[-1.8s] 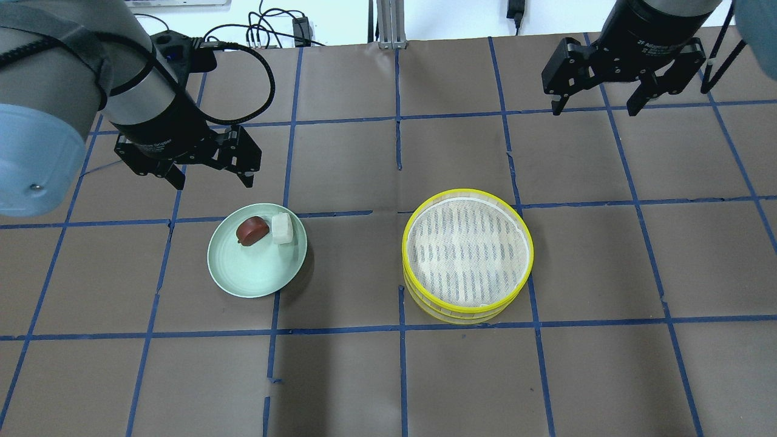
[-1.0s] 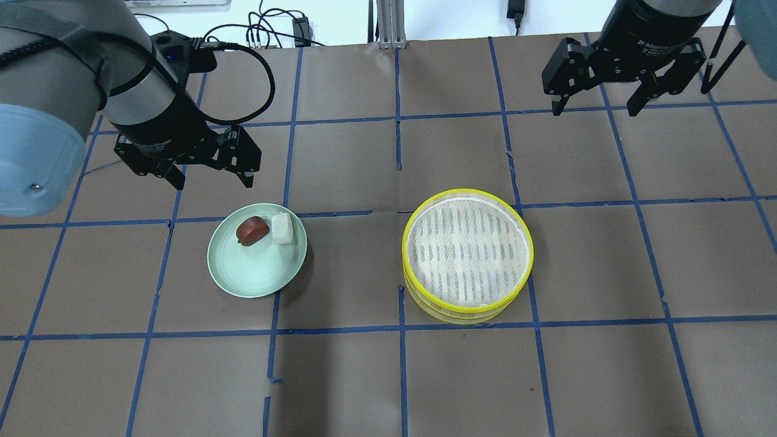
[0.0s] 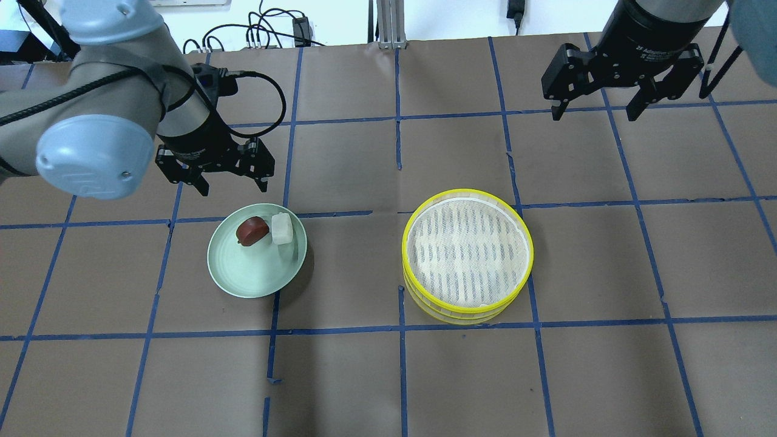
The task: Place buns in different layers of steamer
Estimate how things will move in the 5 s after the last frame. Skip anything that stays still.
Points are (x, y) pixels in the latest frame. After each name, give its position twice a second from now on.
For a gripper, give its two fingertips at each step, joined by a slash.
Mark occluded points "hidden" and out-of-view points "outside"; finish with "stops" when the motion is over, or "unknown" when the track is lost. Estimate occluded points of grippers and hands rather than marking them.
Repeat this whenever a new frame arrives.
white bun: (282, 228) (282, 228) (282, 228) (282, 228) (282, 228) (279, 224) (276, 216) (276, 210) (276, 204) (304, 200) (368, 201)
yellow-rimmed steamer layer: (467, 252) (467, 252) (467, 252) (467, 252) (467, 252) (467, 252) (471, 250) (493, 232) (516, 214) (574, 199) (600, 198)
yellow-rimmed steamer layer: (464, 265) (464, 265) (464, 265) (464, 265) (464, 265) (464, 265) (463, 264) (459, 259) (456, 253) stops
robot's left gripper: (214, 191)/(267, 187) (245, 214)/(292, 209) (261, 232)/(303, 228) (263, 227)/(304, 223) (274, 230)/(304, 226) (288, 226)/(290, 226) (276, 213)/(279, 213) (269, 210)/(271, 210) (270, 202)/(272, 202) (304, 196)/(306, 196) (377, 194)/(379, 194)
robot's right gripper: (558, 114)/(626, 115) (558, 125)/(627, 126) (551, 158)/(617, 158) (524, 197)/(579, 197) (503, 222)/(553, 219) (505, 233)/(545, 231) (520, 235)/(530, 234) (524, 234)/(528, 233) (549, 213)/(554, 212) (643, 194)/(648, 194) (670, 194)/(675, 194)

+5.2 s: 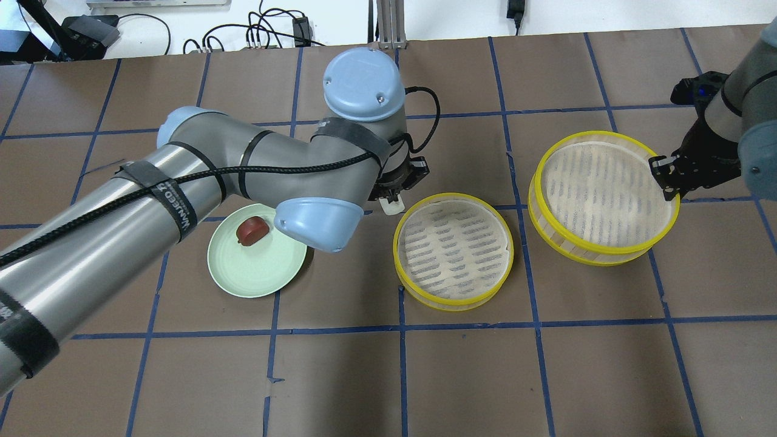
white bun: (391, 202) (436, 219) (453, 239) (453, 241) (449, 237) hidden hidden hidden hidden hidden hidden
reddish-brown bun: (253, 231) hidden hidden (253, 231) (253, 231) (253, 231) (253, 231) (253, 231) (252, 228) (246, 222) (239, 214)
yellow-rimmed steamer layer: (603, 198) (602, 200) (602, 200) (602, 200) (570, 205) (506, 219) (452, 233) (457, 239) stops
robot's left gripper: (393, 197)/(395, 196) (431, 213)/(433, 212) (435, 218)/(457, 212) (370, 176)/(419, 175) (273, 162)/(321, 167) (234, 205)/(277, 207) (236, 211)/(277, 212) (241, 217)/(274, 216) (254, 219)/(260, 218) (251, 211)/(254, 211) (244, 201)/(246, 201)
robot's right gripper: (669, 194)/(675, 194) (668, 195)/(673, 195) (667, 196)/(672, 196) (667, 196)/(672, 196) (637, 191)/(642, 191) (539, 195)/(544, 194) (513, 218)/(518, 217) stops

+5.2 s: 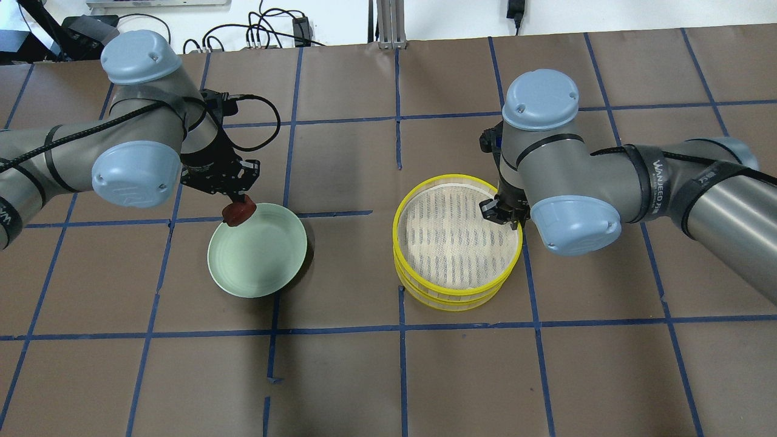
reddish-brown bun: (238, 211) (236, 199) (257, 191) (295, 192) (339, 184) (395, 187) (430, 204) (456, 231) stops
robot's left gripper: (242, 199)/(245, 199) (239, 188)/(241, 188) (261, 179)/(264, 178) (295, 180)/(298, 180) (346, 169)/(349, 168) (396, 172)/(399, 171) (434, 190)/(436, 190) (455, 219)/(463, 216) (388, 188)/(436, 185) (239, 149)/(291, 150) (127, 156)/(190, 149)
robot's right gripper: (516, 222)/(520, 221) (516, 226)/(520, 225) (517, 226)/(522, 225) (509, 202)/(547, 193) (511, 160)/(573, 152) (531, 137)/(596, 134) (539, 135)/(605, 133) stops

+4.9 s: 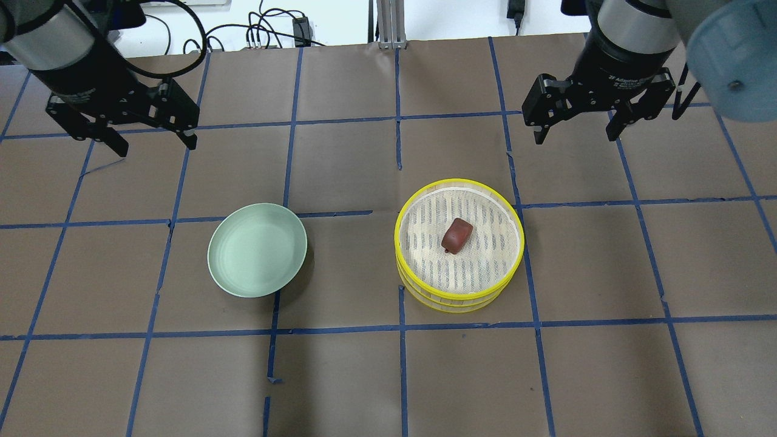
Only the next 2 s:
robot's left gripper: (138, 153)/(199, 147) (130, 162)/(193, 154) (134, 164)/(196, 156) (141, 164)/(203, 160) (169, 169)/(230, 165)

